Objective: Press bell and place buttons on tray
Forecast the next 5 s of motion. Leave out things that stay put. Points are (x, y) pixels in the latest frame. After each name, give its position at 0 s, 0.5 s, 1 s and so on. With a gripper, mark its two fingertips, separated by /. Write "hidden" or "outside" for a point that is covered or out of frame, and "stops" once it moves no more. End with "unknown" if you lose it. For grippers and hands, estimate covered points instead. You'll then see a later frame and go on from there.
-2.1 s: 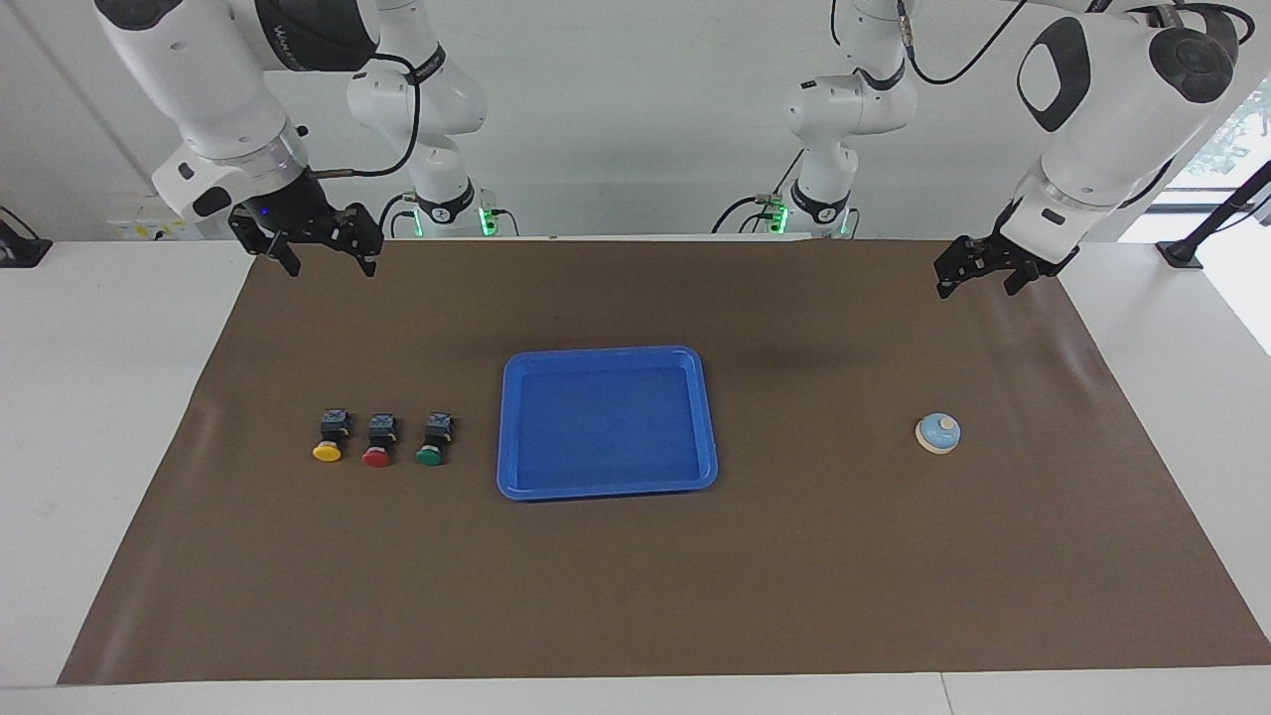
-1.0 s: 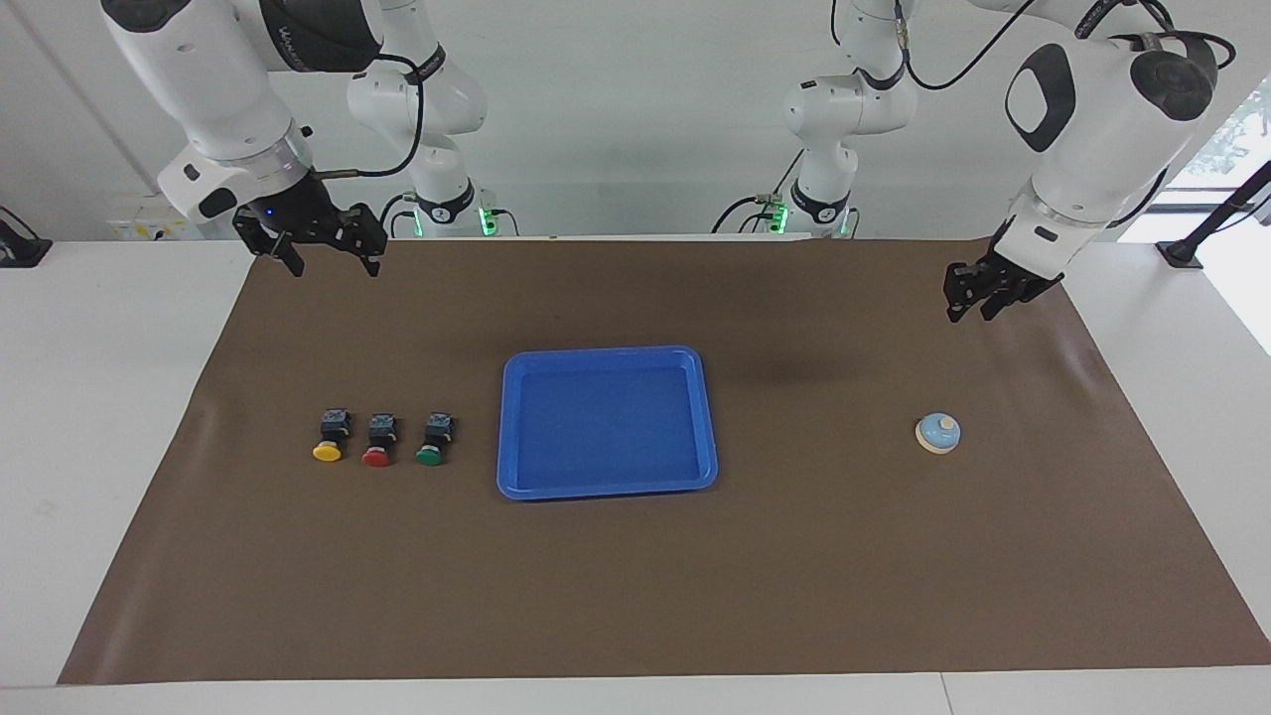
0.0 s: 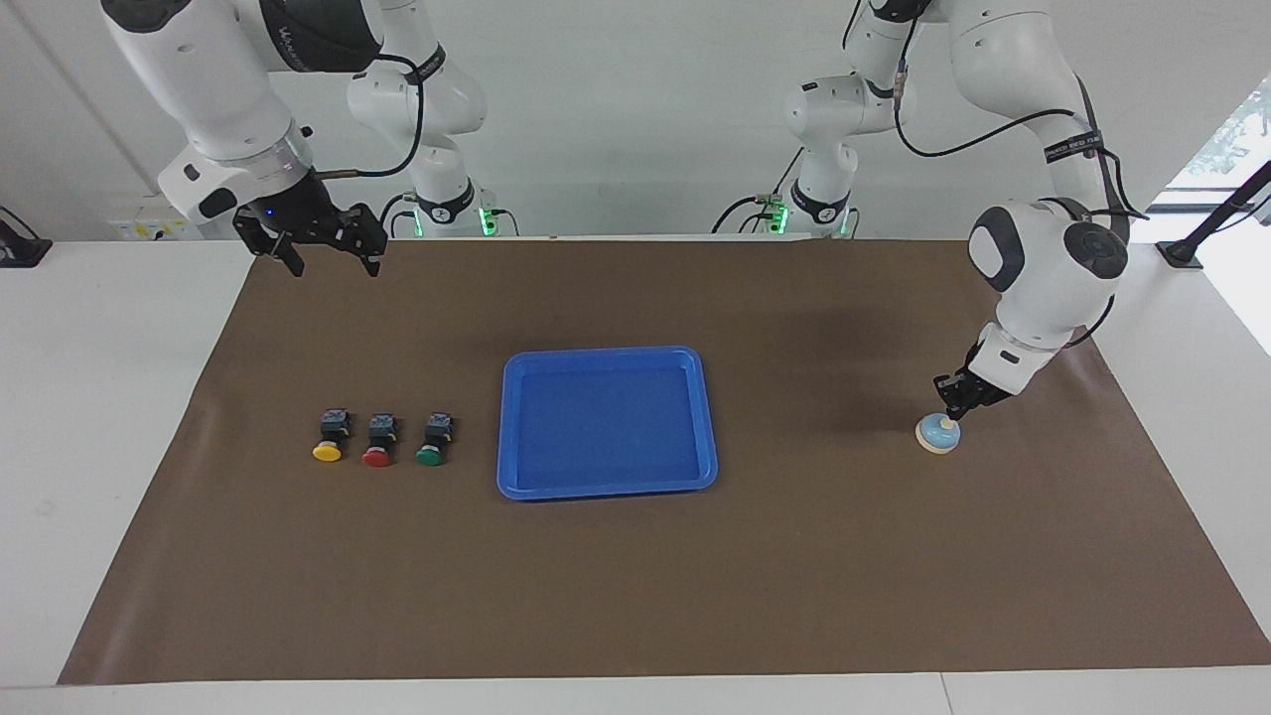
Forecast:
robot's left gripper: (960, 414)/(961, 414) (955, 420)/(955, 420) (966, 384)/(974, 383) (955, 283)/(1013, 280) (939, 283)/(1001, 281) stops
robot's right gripper: (301, 269)/(371, 269) (301, 269)/(371, 269) (301, 269)/(371, 269) (288, 269)/(357, 271) (258, 287)/(327, 291) (240, 375)/(305, 377) (266, 411)/(324, 412) (292, 408)/(348, 405) (303, 413)/(359, 411) (302, 422)/(358, 420) (299, 424)/(354, 423)

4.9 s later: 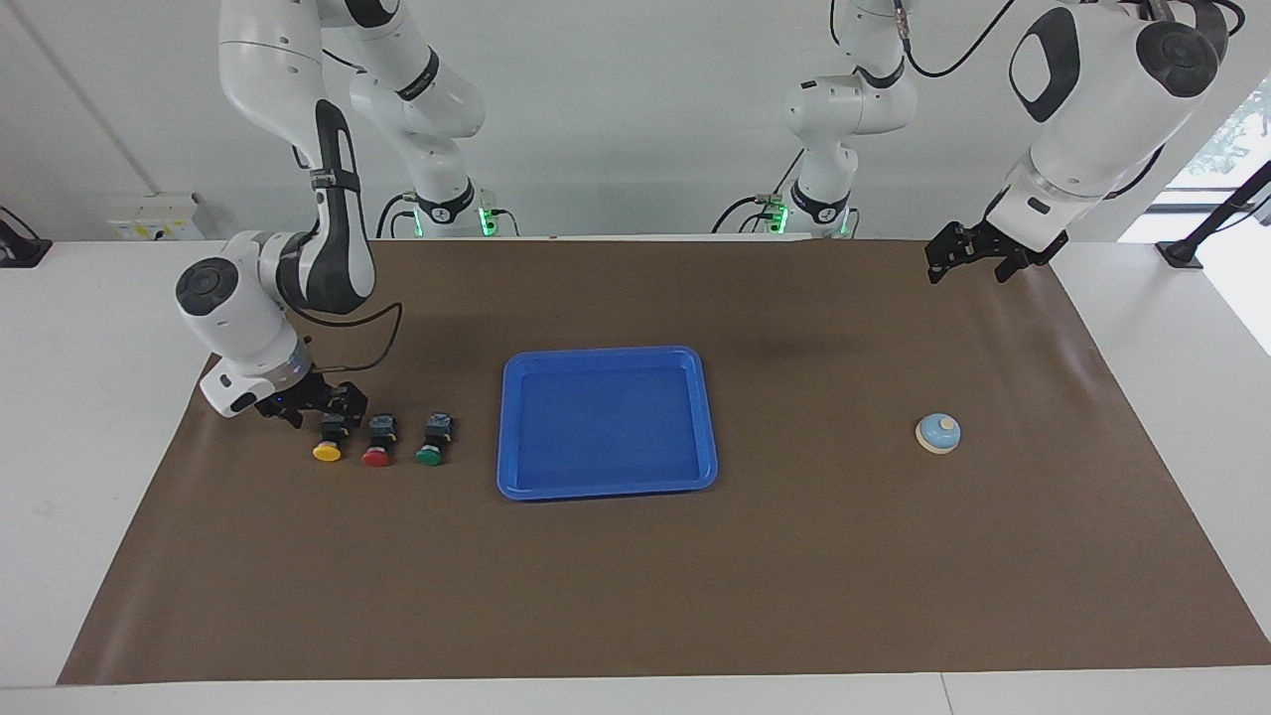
yellow push button: (330, 437) (330, 437) (351, 439) (488, 423) (537, 428) stops
robot's right gripper: (299, 423)/(354, 423) (307, 426)/(350, 426) (341, 427)/(366, 425) (466, 405)/(492, 401) (525, 425)/(548, 421) (520, 421)/(554, 417) (433, 424)/(494, 423) (326, 438)/(386, 439) (336, 437)/(393, 436) (345, 433)/(401, 432) (362, 437)/(396, 436)

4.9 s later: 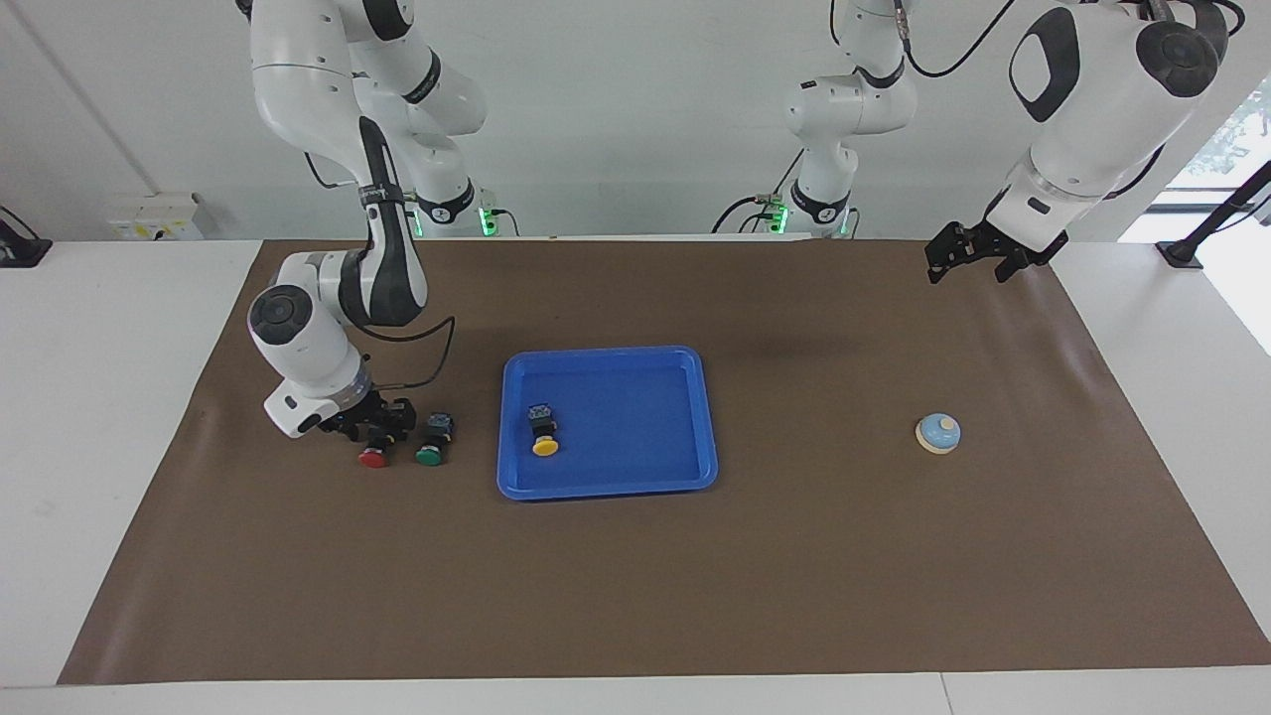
red push button: (377, 441) (426, 429) (516, 411) (590, 403) (591, 411) stops
robot's right gripper: (354, 436)/(402, 435) (372, 435)/(397, 434) (518, 398)/(544, 395) (577, 400)/(600, 396) (579, 407)/(602, 404) (579, 409)/(601, 405) (569, 411)/(602, 406) (506, 414)/(564, 406) (414, 425)/(473, 417) (403, 419)/(458, 429) (405, 416)/(454, 433)

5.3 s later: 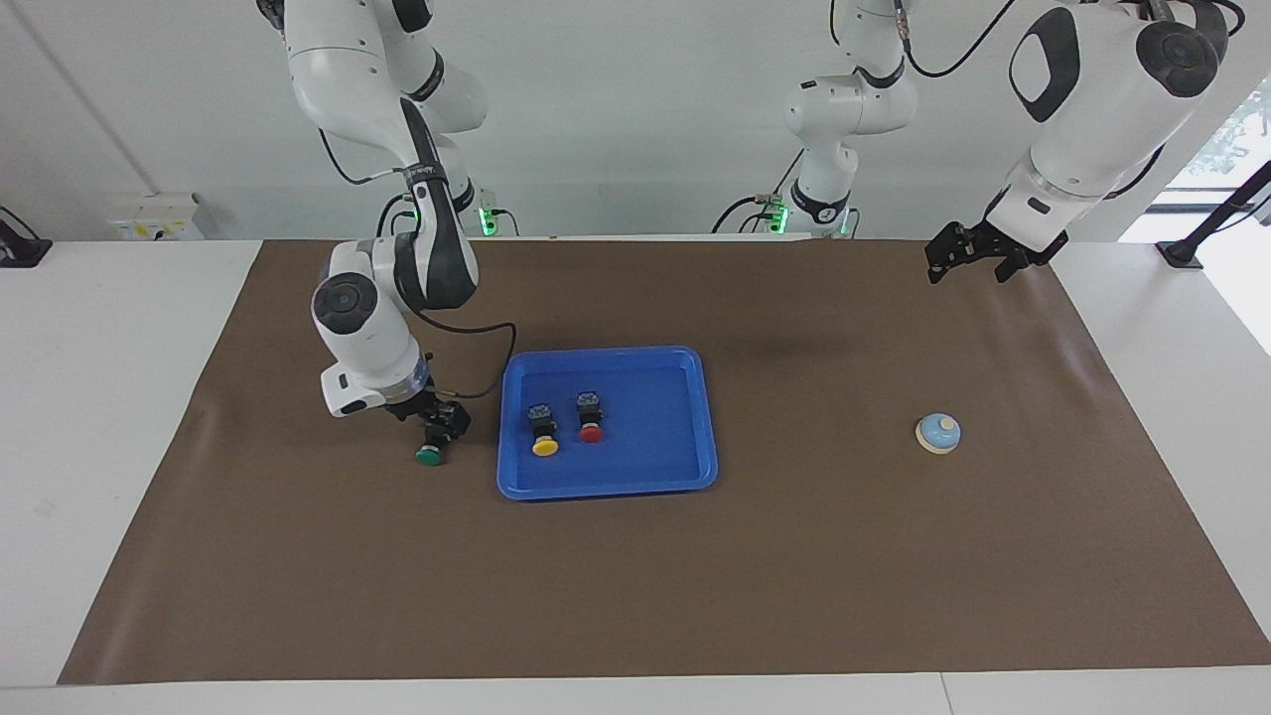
green push button: (433, 439) (433, 439) (437, 438) (572, 395) (618, 403) (631, 414) stops
robot's right gripper: (405, 418)/(454, 434) (419, 428)/(454, 438) (430, 431)/(453, 433) (564, 388)/(588, 382) (606, 406)/(629, 400) (616, 415)/(638, 409) (615, 410)/(638, 406) (623, 406)/(646, 402) (583, 395)/(642, 389) (439, 341)/(505, 336) (344, 298)/(412, 297)

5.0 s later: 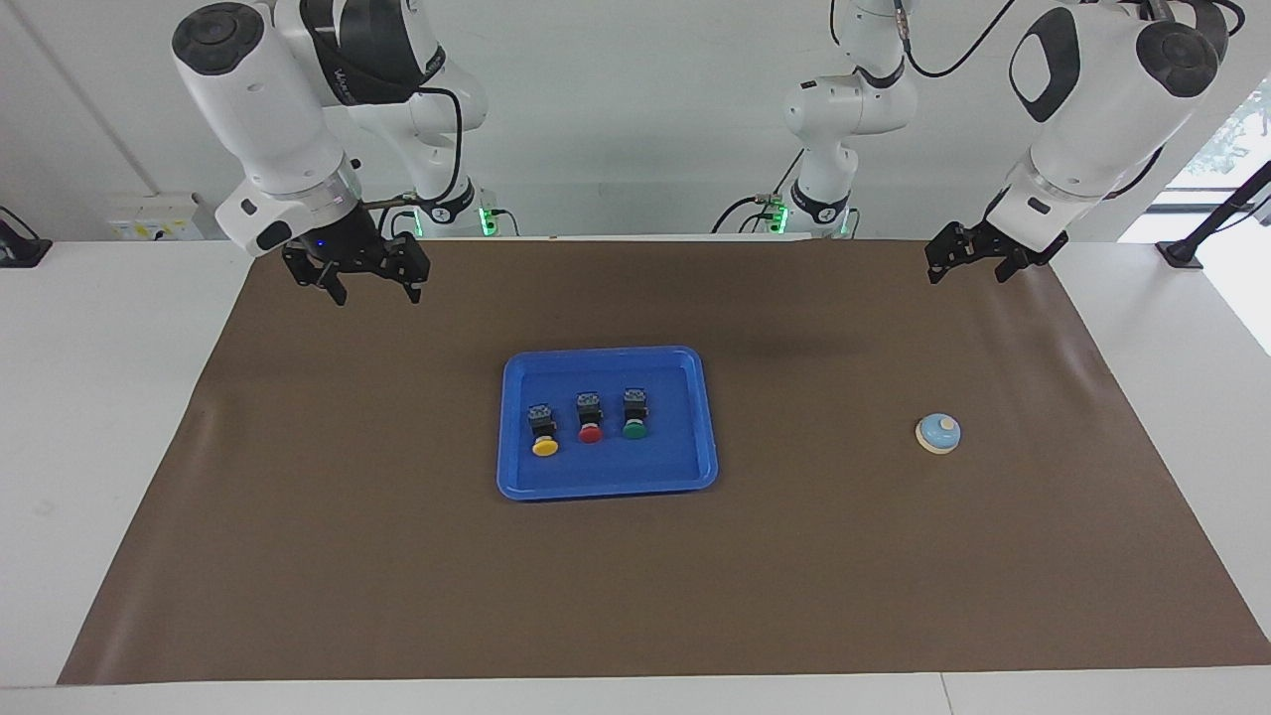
robot's left gripper: (939, 275)/(1002, 273) (941, 276)/(1004, 273) (947, 281)/(1003, 278) (995, 325)/(999, 325) (975, 408)/(975, 408) (962, 415)/(962, 415) (953, 418)/(953, 418) (953, 384)/(977, 381) (956, 283)/(1015, 277) (939, 274)/(1000, 271) (941, 283)/(1003, 279)
robot's right gripper: (344, 298)/(413, 297) (317, 300)/(388, 301) (302, 286)/(375, 287) stops

